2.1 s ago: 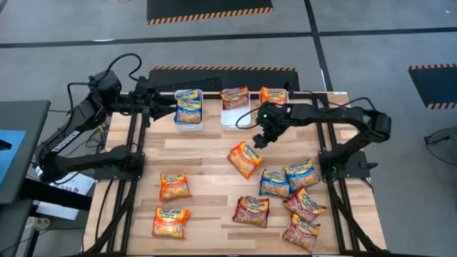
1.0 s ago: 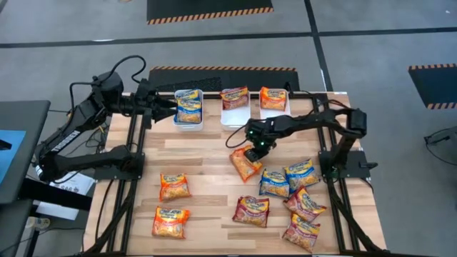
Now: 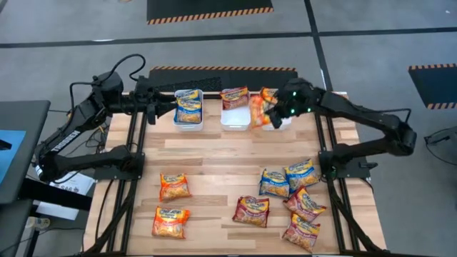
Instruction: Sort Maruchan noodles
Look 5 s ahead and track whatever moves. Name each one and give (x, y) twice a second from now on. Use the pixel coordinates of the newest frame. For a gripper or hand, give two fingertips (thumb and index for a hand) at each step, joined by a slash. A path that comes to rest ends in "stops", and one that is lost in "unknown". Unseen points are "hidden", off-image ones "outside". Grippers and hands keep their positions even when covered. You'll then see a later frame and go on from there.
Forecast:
orange noodle packet: (262, 111) (270, 96) (273, 97) (273, 100) (274, 103) (275, 106) stops
human hand: outside outside (320, 251)/(323, 242) (311, 251)/(315, 241) (307, 250)/(311, 240) (307, 249)/(311, 236) (307, 248)/(312, 232) (306, 247)/(311, 231) outside outside outside
robot's left gripper: (176, 98)/(178, 103) (175, 95)/(177, 101) (174, 93)/(177, 99) (174, 92)/(177, 97) (174, 93)/(177, 99) (174, 93)/(177, 99) (174, 93)/(177, 99) (176, 100)/(178, 104) (185, 104)/(186, 110) (187, 119)/(185, 124) (178, 140)/(175, 146)
robot's right gripper: (264, 112)/(264, 112) (279, 94)/(279, 94) (283, 96)/(283, 96) (280, 100)/(280, 100) (282, 103)/(282, 102) (279, 103)/(279, 99) (280, 99)/(281, 89) (273, 81)/(275, 71) (269, 73)/(274, 61) (267, 98)/(273, 87) (262, 135)/(269, 124)

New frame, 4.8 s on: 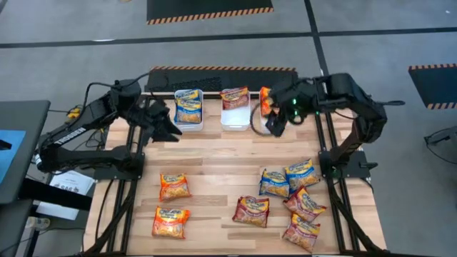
maroon noodle packet: (305, 205) (305, 205) (305, 205) (305, 205) (305, 205) (305, 205) (304, 206) (304, 207) (303, 208) (306, 203) (307, 191)
robot's left gripper: (181, 133)/(179, 139) (174, 147)/(171, 154) (170, 158)/(166, 165) (170, 159)/(166, 167) (170, 159)/(167, 167) (171, 156)/(169, 164) (172, 155)/(170, 163) (172, 155)/(170, 163) (173, 152)/(171, 160) (174, 145)/(174, 152) (175, 137)/(176, 144)
robot's right gripper: (264, 118)/(271, 108) (261, 153)/(267, 142) (256, 175)/(263, 165) (277, 184)/(287, 177) (306, 187)/(316, 183) (307, 198)/(317, 193) (307, 201)/(317, 198) (303, 204)/(312, 201) (306, 204)/(307, 204) (310, 198)/(310, 198) (312, 189)/(312, 189)

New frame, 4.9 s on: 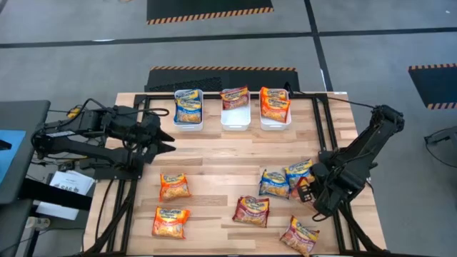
maroon noodle packet: (309, 193) (297, 182) (279, 165) (261, 151) (251, 145) (243, 141) (244, 134) (242, 130) (237, 131) (235, 133) (235, 125)
robot's left gripper: (175, 140)/(176, 148) (180, 142)/(183, 148) (205, 140)/(207, 146) (221, 138)/(221, 145) (226, 130)/(226, 137) (231, 117)/(231, 123) (239, 120)/(239, 126) (239, 120)/(239, 126) (239, 122)/(238, 128) (238, 125)/(238, 125) (236, 123)/(236, 123)
robot's right gripper: (312, 190)/(312, 190) (307, 180)/(307, 180) (288, 162)/(288, 162) (266, 148)/(266, 148) (258, 139)/(258, 139) (252, 135)/(252, 135) (252, 131)/(252, 131) (249, 124)/(249, 124) (241, 128)/(241, 128) (240, 128)/(241, 127) (240, 121)/(243, 118)

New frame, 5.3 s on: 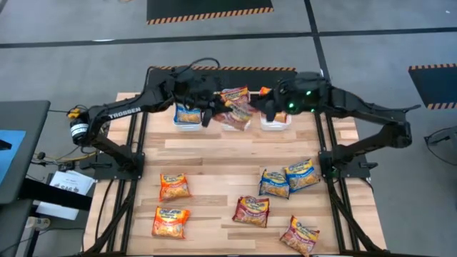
maroon noodle packet: (236, 114) (231, 80) (235, 83) (236, 92) (236, 96) (236, 98) (235, 101) (235, 105) (234, 107) (234, 109) (233, 111)
robot's left gripper: (233, 108)/(233, 108) (226, 74)/(226, 74) (234, 78)/(234, 78) (234, 86)/(234, 86) (229, 91)/(229, 91) (232, 92)/(232, 92) (231, 95)/(231, 95) (232, 100)/(233, 101) (230, 101)/(231, 101) (231, 102)/(233, 103) (227, 95)/(230, 96)
robot's right gripper: (248, 102)/(252, 97) (265, 71)/(269, 67) (270, 64)/(276, 60) (270, 68)/(276, 64) (269, 70)/(275, 65) (269, 71)/(274, 67) (268, 73)/(274, 69) (268, 73)/(274, 69) (268, 73)/(274, 69) (269, 77)/(275, 73) (269, 77)/(275, 73)

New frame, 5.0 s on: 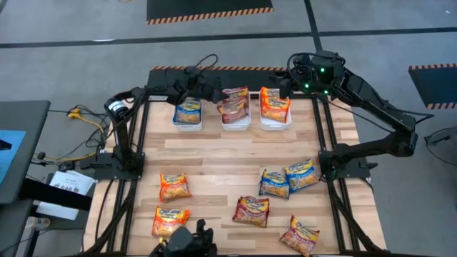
robot's left gripper: (227, 95)/(230, 96) (226, 87)/(226, 87) (214, 81)/(212, 83) (192, 105)/(191, 108) (173, 141)/(174, 144) (164, 158)/(165, 163) (167, 168)/(168, 173) (171, 171)/(173, 176) (172, 175)/(173, 181) (173, 181)/(174, 185) (177, 185)/(177, 185)
robot's right gripper: (269, 77)/(275, 73) (269, 77)/(275, 73) (269, 77)/(274, 73) (266, 84)/(271, 79) (259, 105)/(263, 98) (248, 133)/(252, 126) (237, 150)/(241, 143) stops

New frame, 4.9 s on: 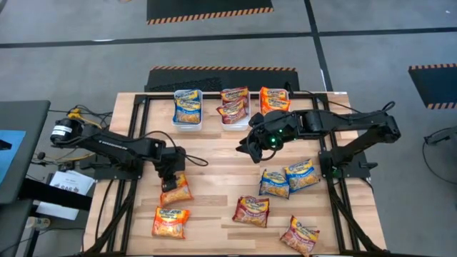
orange noodle packet: (176, 190) (190, 181) (206, 164) (213, 147) (216, 138) (216, 137) (217, 137) (218, 136) (218, 135) stops
robot's left gripper: (175, 185)/(176, 185) (188, 180)/(188, 180) (202, 162)/(202, 162) (209, 141)/(209, 141) (211, 134)/(211, 134) (211, 133)/(211, 133) (211, 133)/(211, 133) (213, 131)/(213, 131) stops
robot's right gripper: (236, 149)/(239, 143) (236, 150)/(239, 143) (235, 143)/(239, 135) (229, 127)/(233, 119) (220, 122)/(223, 114) (214, 131)/(217, 123) (216, 123)/(220, 115) (215, 127)/(218, 120) (217, 124)/(220, 117) (218, 123)/(221, 117) (217, 127)/(220, 121)

